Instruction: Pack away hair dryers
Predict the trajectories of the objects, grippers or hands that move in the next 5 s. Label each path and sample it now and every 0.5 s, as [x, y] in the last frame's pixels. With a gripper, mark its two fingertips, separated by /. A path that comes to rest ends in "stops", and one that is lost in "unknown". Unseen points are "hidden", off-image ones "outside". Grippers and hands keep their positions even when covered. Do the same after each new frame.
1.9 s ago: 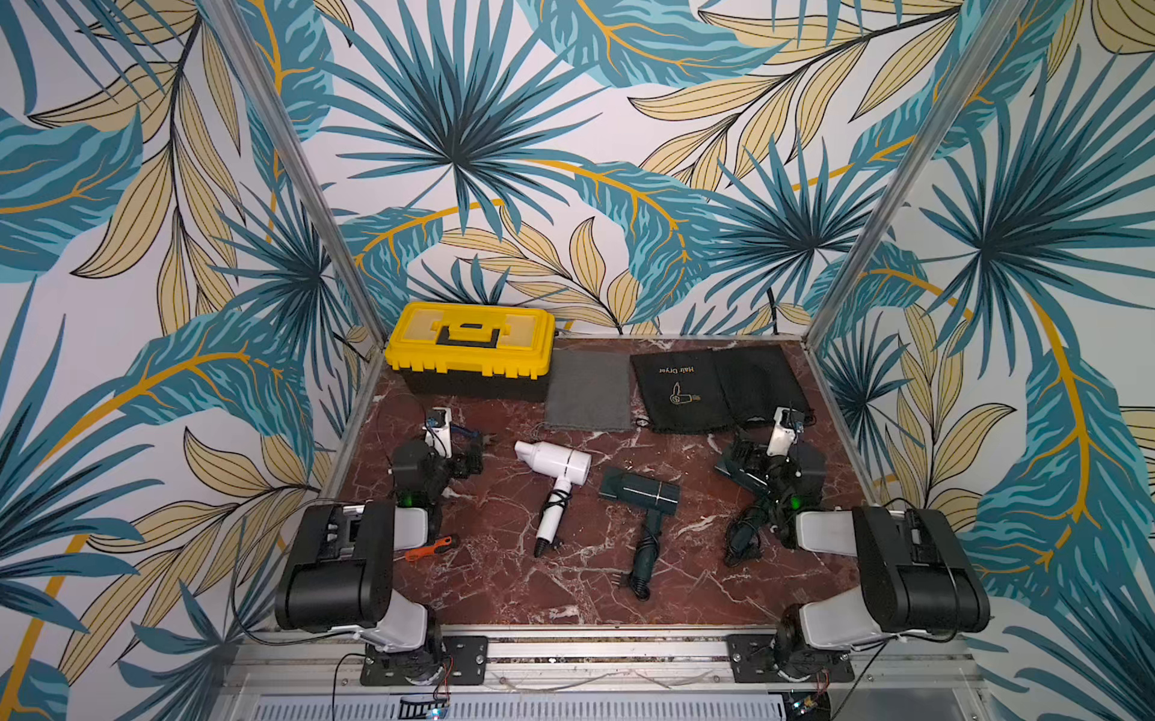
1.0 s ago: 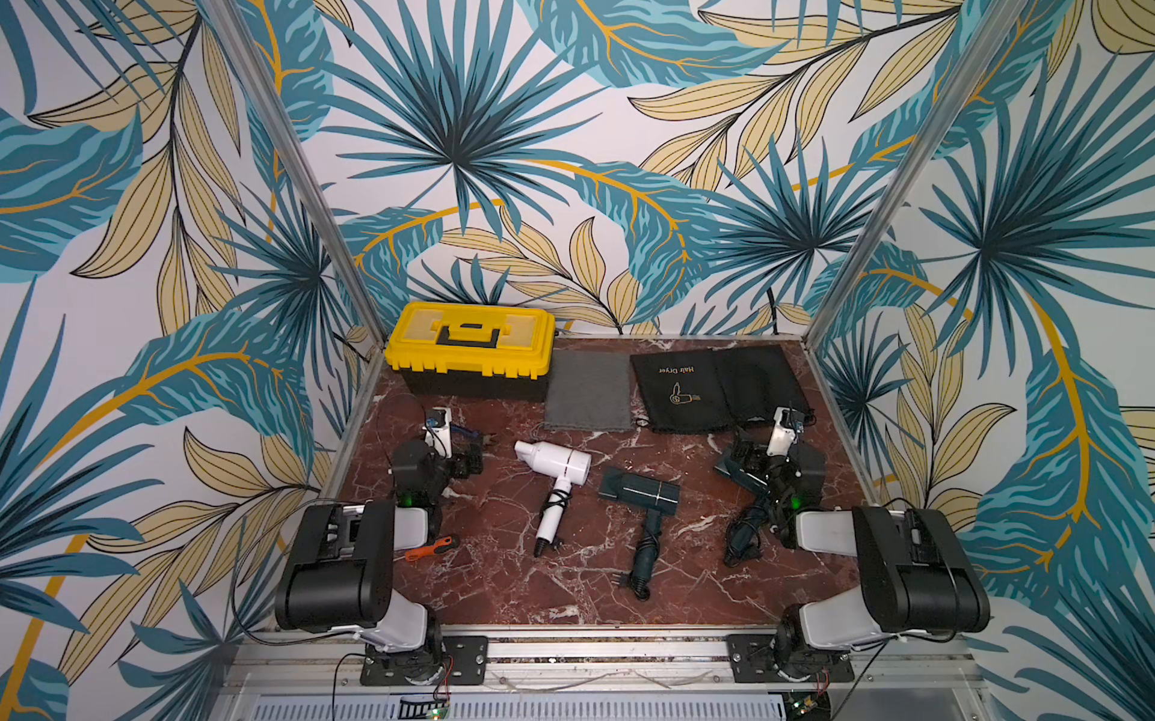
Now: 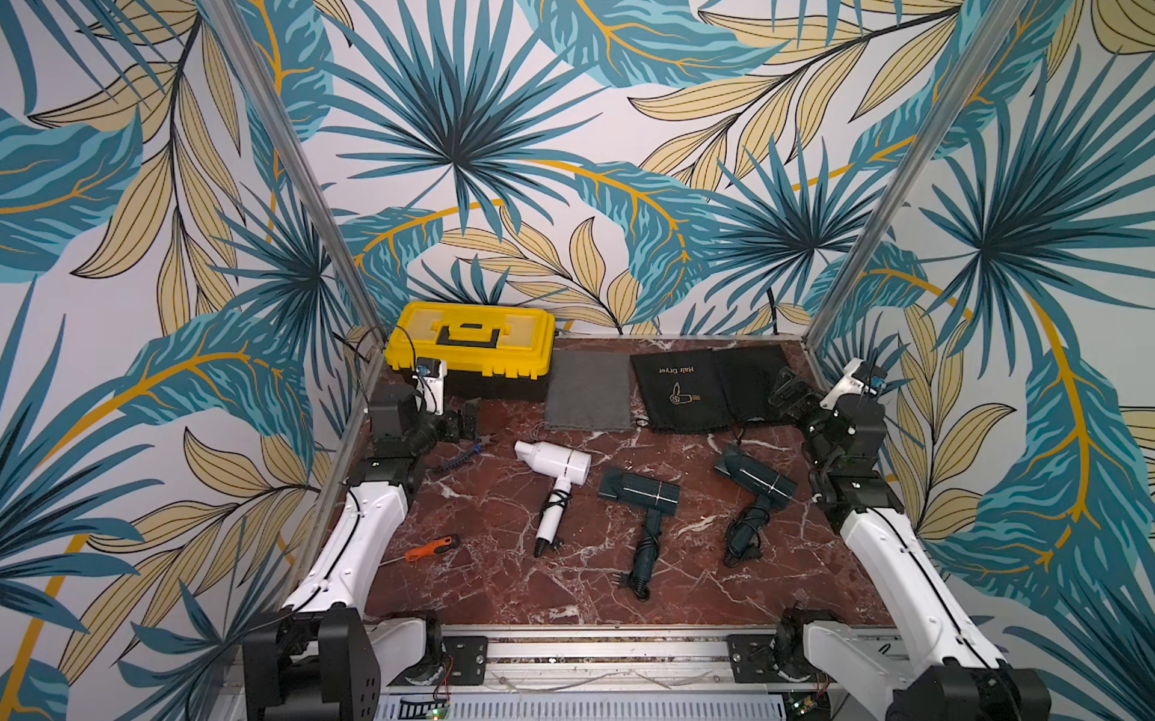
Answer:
white hair dryer: [556, 483] [556, 483] [556, 483] [556, 483] [556, 483] [555, 483] [553, 484] [558, 475] [571, 449] [584, 423] [590, 407]
robot's left gripper: [433, 395]/[479, 401] [442, 384]/[491, 392] [468, 395]/[514, 404] [459, 386]/[508, 393] [421, 377]/[474, 375] [430, 374]/[482, 374] [438, 373]/[488, 374] [448, 359]/[497, 366] [509, 353]/[540, 368] [546, 370]/[562, 389] [562, 387]/[573, 410]
robot's right gripper: [783, 371]/[819, 394] [670, 437]/[698, 447] [657, 514]/[689, 522] [601, 495]/[636, 501] [544, 514]/[579, 516] [538, 513]/[572, 514] [547, 518]/[571, 517] [566, 519]/[582, 516] [593, 466]/[609, 458] [624, 449]/[640, 437] [625, 446]/[640, 432]

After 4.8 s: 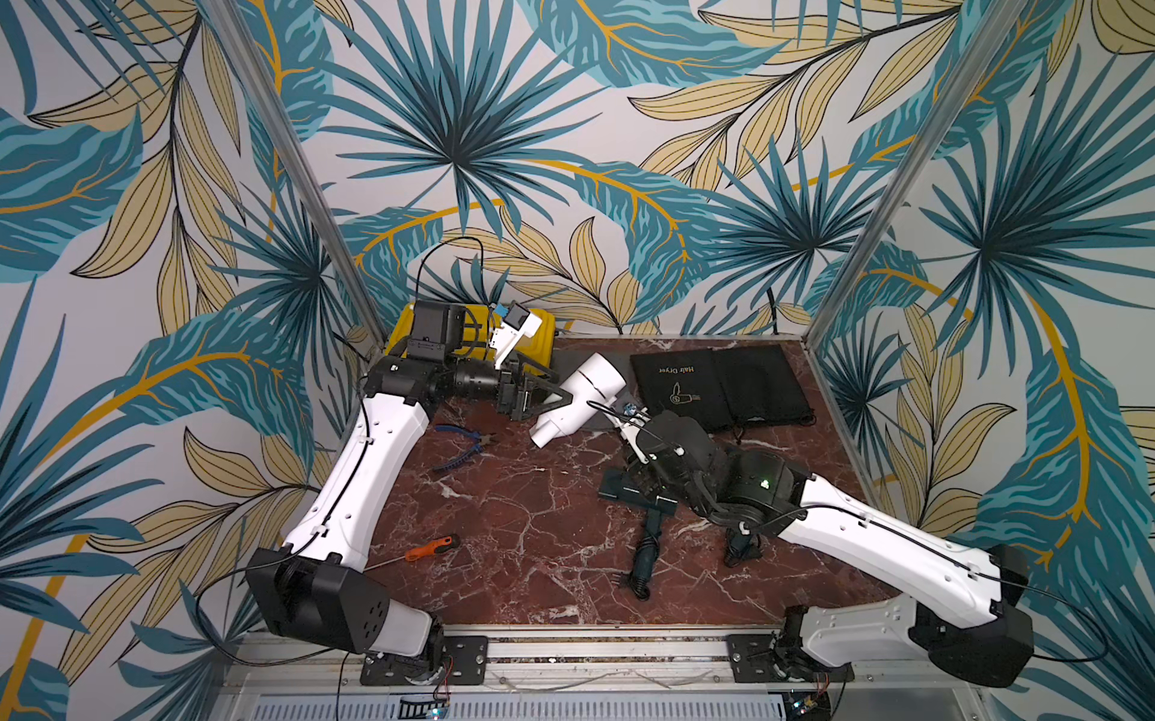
white hair dryer: [592, 407] [588, 406] [584, 405] [581, 404] [580, 405] [579, 406] [578, 421] [578, 430] [578, 421] [573, 418] [568, 415]
robot's left gripper: [558, 377]/[570, 397] [568, 406]/[580, 430] [570, 415]/[582, 436] [569, 409]/[583, 431] [571, 410]/[581, 424] [572, 411]/[581, 423] [562, 421]/[571, 443] [568, 428]/[573, 450] [572, 421]/[577, 442] [567, 419]/[573, 439] [569, 410]/[575, 429]
robot's right gripper: [626, 447]/[641, 434] [620, 446]/[634, 432] [618, 443]/[633, 429] [617, 442]/[631, 427] [616, 444]/[630, 429] [616, 443]/[630, 428] [612, 455]/[646, 420] [630, 475]/[651, 452] [625, 477]/[629, 472] [609, 479]/[617, 472] [577, 468]/[585, 465]

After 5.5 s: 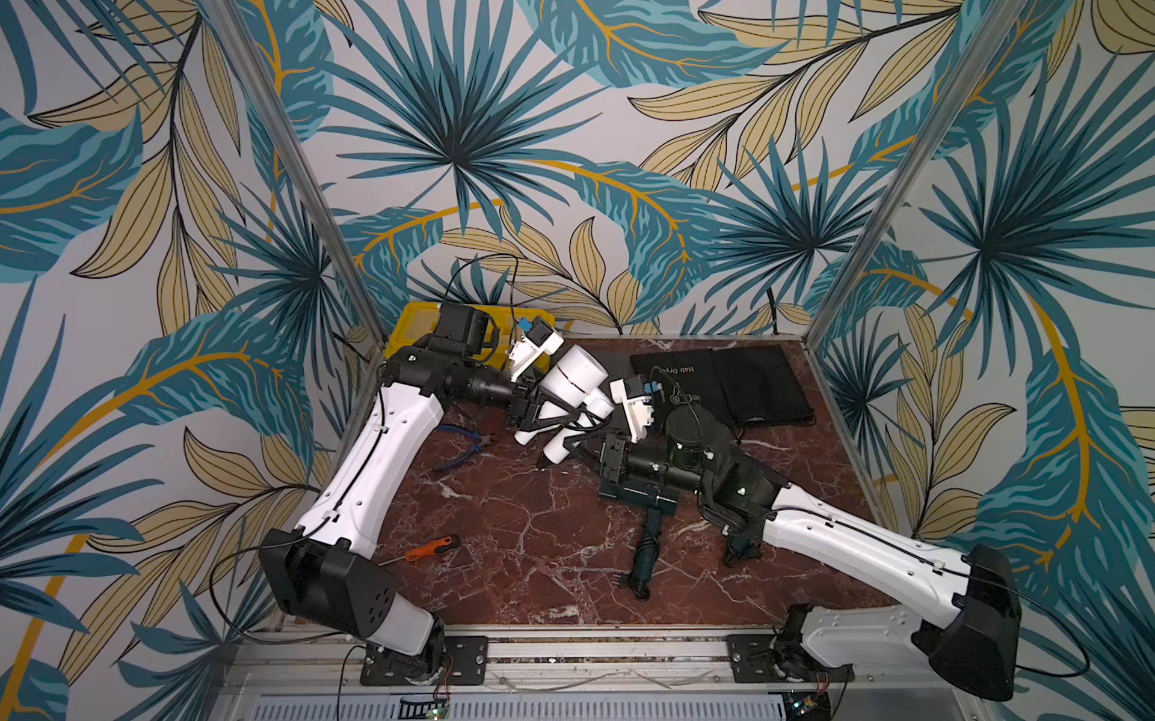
white hair dryer: [565, 397] [570, 394] [576, 391] [578, 391] [579, 389] [581, 388] [587, 392] [614, 395] [680, 400] [740, 405] [750, 410]
robot's left gripper: [573, 399]/[581, 416] [572, 388]/[582, 402] [575, 393]/[587, 401] [575, 392]/[587, 398] [578, 392]/[588, 396] [583, 392]/[591, 397] [588, 395]/[594, 401] [585, 392]/[596, 403] [557, 366]/[588, 392] [593, 402]/[608, 428] [595, 414]/[600, 429]
robot's right gripper: [564, 442]/[571, 440] [568, 428]/[576, 428] [586, 442]/[596, 438] [575, 455]/[591, 454] [563, 447]/[579, 446] [559, 436]/[572, 435] [567, 438]/[573, 438] [592, 435]/[600, 436] [669, 435]/[683, 439] [713, 446]/[728, 451] [729, 451]/[743, 456]

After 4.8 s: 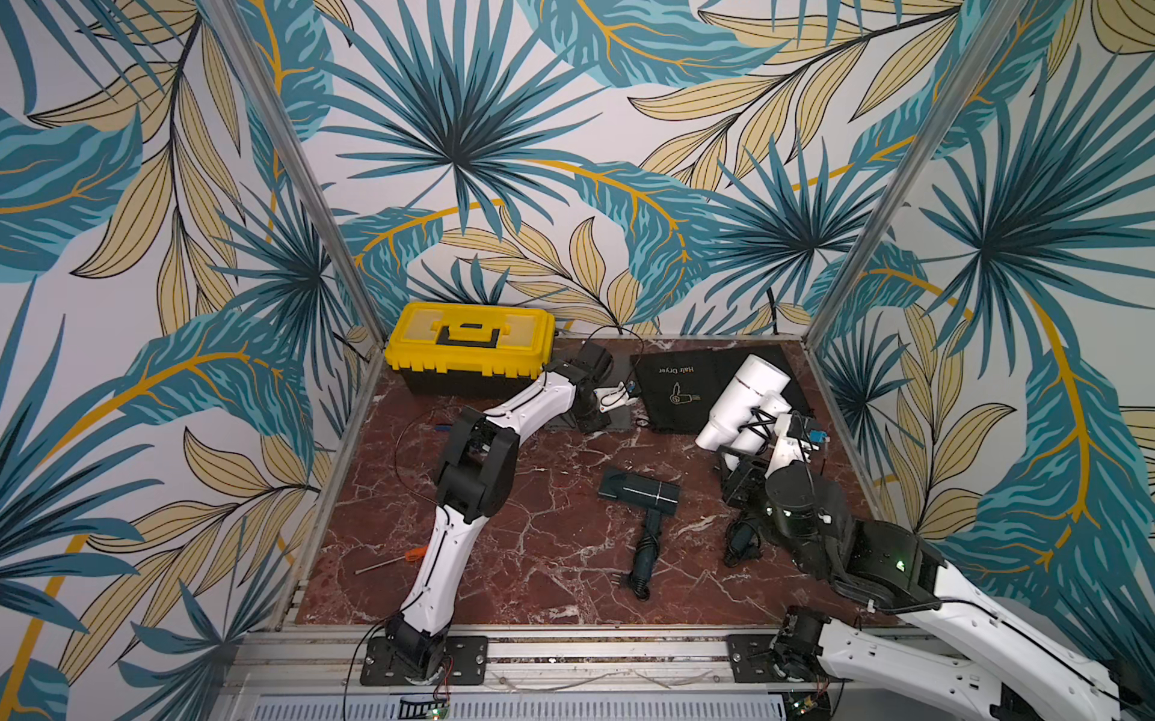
white hair dryer: [747, 409] [754, 411] [758, 413] [758, 415] [754, 416] [729, 416] [693, 428] [666, 448] [644, 473] [631, 487] [626, 487]
grey drawstring pouch: [588, 389] [589, 390] [591, 392] [592, 393] [588, 400] [563, 463] [573, 456] [586, 452] [599, 451] [613, 448] [620, 447]
robot's left gripper: [595, 413]/[601, 428] [597, 414]/[602, 430] [605, 418]/[609, 431] [608, 424]/[608, 425] [605, 407]/[605, 407] [561, 468]/[561, 468] [571, 472]/[571, 472] [607, 424]/[608, 425] [617, 418]/[617, 418] [630, 421]/[630, 421] [636, 441]/[636, 441]
robot's right gripper: [721, 449]/[736, 454] [732, 452]/[747, 458] [731, 453]/[746, 458] [732, 454]/[747, 459] [729, 455]/[743, 460] [710, 457]/[725, 461] [685, 458]/[701, 459] [652, 509]/[666, 507] [637, 522]/[652, 519] [633, 524]/[648, 523] [626, 515]/[642, 515]

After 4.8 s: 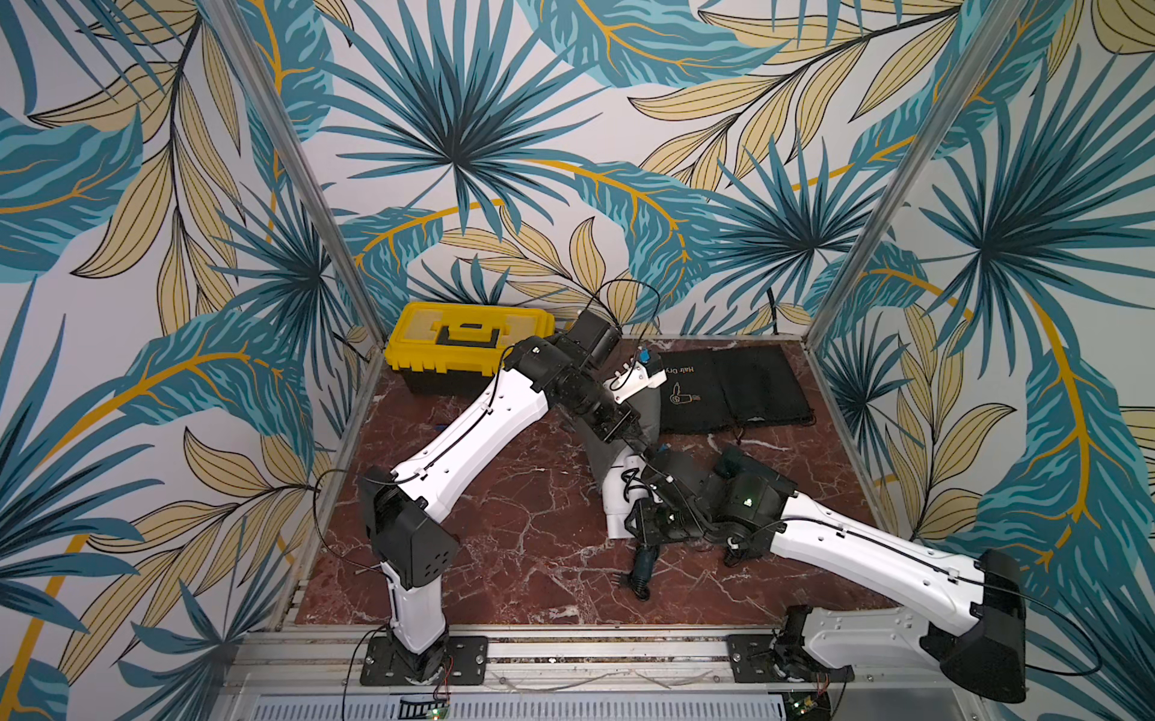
white hair dryer: [626, 490] [625, 481] [624, 478] [627, 479] [632, 473] [637, 471] [616, 471] [576, 467] [559, 464] [579, 460] [566, 451]
grey drawstring pouch: [621, 445] [619, 450] [621, 456] [627, 465] [633, 468] [637, 468] [614, 468] [573, 463] [555, 461] [575, 458] [561, 449]
robot's left gripper: [638, 434]/[638, 434] [636, 447]/[636, 448] [636, 457]/[636, 457] [637, 457]/[637, 457] [626, 415]/[627, 416] [603, 408]/[603, 409] [593, 402]/[593, 403] [583, 414]/[583, 415] [579, 417]/[580, 417] [574, 406]/[574, 407] [576, 403]/[577, 403]
robot's right gripper: [627, 524]/[642, 523] [625, 505]/[639, 506] [628, 492]/[642, 495] [626, 483]/[640, 487] [613, 458]/[635, 462] [638, 456]/[663, 453] [604, 446]/[628, 443] [620, 443]/[639, 442] [632, 447]/[653, 445] [629, 469]/[647, 468] [605, 471]/[622, 473]

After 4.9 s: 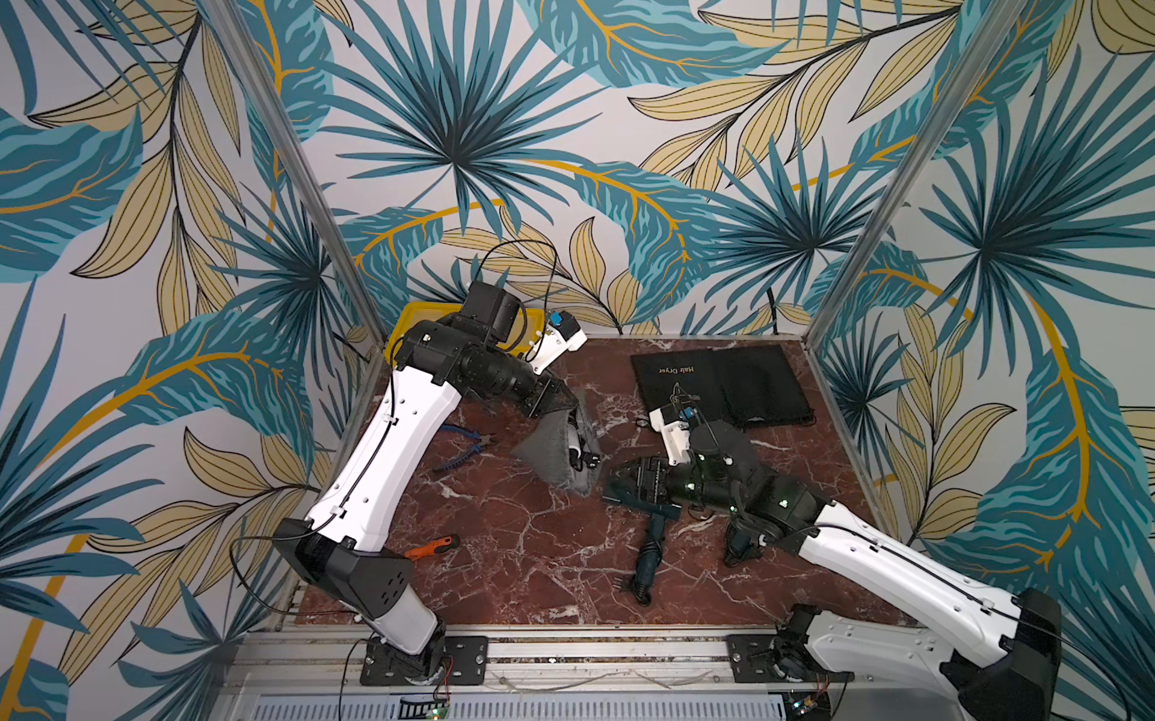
white hair dryer: [565, 451] [571, 453] [578, 455] [585, 458] [592, 445] [565, 442] [561, 451] [559, 463] [557, 475] stops
grey drawstring pouch: [559, 449] [566, 451] [573, 454] [579, 456] [594, 443] [563, 442] [559, 451] [557, 462] [555, 473] stops
robot's left gripper: [576, 403]/[577, 403] [579, 398]/[580, 399] [581, 397]/[581, 397] [572, 395]/[572, 395] [557, 396]/[557, 396] [549, 386]/[549, 386] [550, 398]/[550, 399] [549, 410]/[550, 410] [556, 421]/[557, 422] stops
robot's right gripper: [611, 472]/[629, 473] [595, 482]/[614, 483] [593, 481]/[613, 481] [623, 473]/[624, 473] [621, 443]/[622, 443] [587, 466]/[588, 466] [577, 477]/[587, 477] [594, 474]/[610, 474] [581, 442]/[593, 448] [577, 449]/[587, 456] [574, 448]/[579, 454]

